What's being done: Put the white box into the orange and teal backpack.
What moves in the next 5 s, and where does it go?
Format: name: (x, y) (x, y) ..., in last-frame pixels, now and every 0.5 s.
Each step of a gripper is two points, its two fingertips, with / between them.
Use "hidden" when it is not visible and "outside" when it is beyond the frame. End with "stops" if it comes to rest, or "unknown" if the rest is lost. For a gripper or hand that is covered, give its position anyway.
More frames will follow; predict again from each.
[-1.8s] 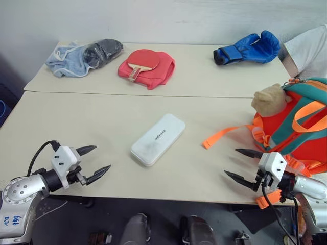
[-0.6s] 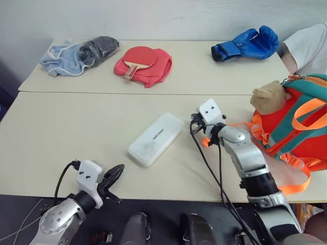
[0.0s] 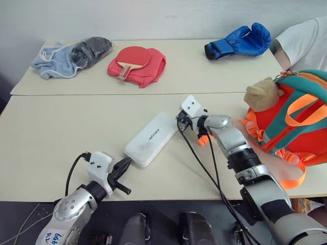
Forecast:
white box: (152, 139) (154, 146) (157, 153) (158, 153) (159, 153) (159, 150) (159, 144) (163, 137) (157, 128) (136, 115) (116, 105)
orange and teal backpack: (297, 118) (300, 121) (302, 124) (302, 124) (302, 124) (302, 124) (302, 124) (302, 124) (299, 120) (258, 114) (224, 112)
beige plush keychain: (263, 95) (266, 97) (269, 99) (269, 99) (269, 99) (269, 99) (269, 99) (269, 99) (267, 97) (216, 94) (183, 105)
left gripper: (131, 158)/(131, 161) (127, 154)/(126, 157) (125, 149)/(124, 153) (131, 145)/(128, 151) (137, 141)/(132, 149) (143, 141)/(137, 147) (146, 141)/(142, 145) (151, 141)/(146, 139) (146, 133)/(142, 133) (127, 120)/(123, 121) (108, 112)/(104, 113)
right gripper: (178, 117)/(177, 119) (184, 135)/(183, 138) (191, 155)/(190, 158) (192, 155)/(192, 158) (193, 155)/(193, 158) (195, 156)/(194, 161) (203, 160)/(200, 170) (290, 159)/(263, 168) (289, 129)/(266, 133) (221, 126)/(207, 130) (189, 132)/(183, 135)

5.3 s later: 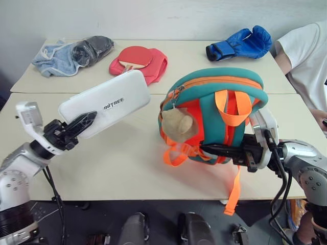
white box: (105, 104) (138, 103) (153, 98) (163, 96) (176, 99) (185, 93) (200, 107) (186, 115) (214, 121) (236, 128) hidden
orange and teal backpack: (213, 113) (225, 112) (232, 113) (240, 115) (250, 117) (255, 123) (266, 135) (265, 140) (268, 143) (265, 142) (260, 139)
beige plush keychain: (178, 125) (183, 124) (182, 118) (187, 115) (198, 113) (196, 115) (203, 131) (205, 144) (201, 137) (196, 131) (197, 120)
left gripper: (97, 112)/(93, 112) (127, 113)/(122, 110) (142, 109)/(137, 105) (151, 106)/(147, 101) (163, 107)/(159, 100) (173, 99)/(169, 93) (188, 112)/(186, 104) (172, 120)/(172, 111) (202, 125)/(202, 115) (230, 127)/(231, 116) (212, 119)/(215, 103)
right gripper: (203, 143)/(200, 147) (204, 139)/(200, 143) (205, 145)/(201, 148) (207, 147)/(203, 150) (210, 148)/(206, 151) (214, 157)/(210, 161) (215, 166)/(212, 170) (221, 173)/(217, 177) (224, 178)/(220, 182) (221, 179)/(217, 183) (215, 173)/(211, 176)

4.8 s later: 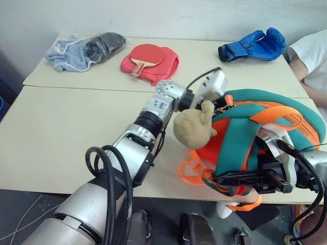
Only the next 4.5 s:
orange and teal backpack: (262, 140) (258, 137) (255, 135) (254, 136) (250, 134) (253, 133) (259, 127) (262, 124) (260, 121) (264, 120)
beige plush keychain: (194, 127) (202, 110) (202, 111) (197, 109) (185, 118) (185, 133) (193, 119) (194, 112) (191, 113) (194, 110)
left gripper: (239, 123)/(241, 111) (171, 113)/(175, 90) (196, 118)/(200, 97) (198, 113)/(199, 102) (186, 118)/(185, 113) (186, 133)/(185, 129) (194, 119)/(192, 115) (187, 118)/(184, 110) (161, 134)/(157, 117) (137, 149)/(133, 127)
right gripper: (215, 175)/(212, 179) (214, 169)/(211, 173) (212, 166)/(208, 169) (211, 165)/(207, 169) (210, 162)/(207, 166) (210, 153)/(207, 156) (218, 142)/(214, 144) (223, 139)/(218, 143) (225, 141)/(215, 150) (246, 145)/(228, 165)

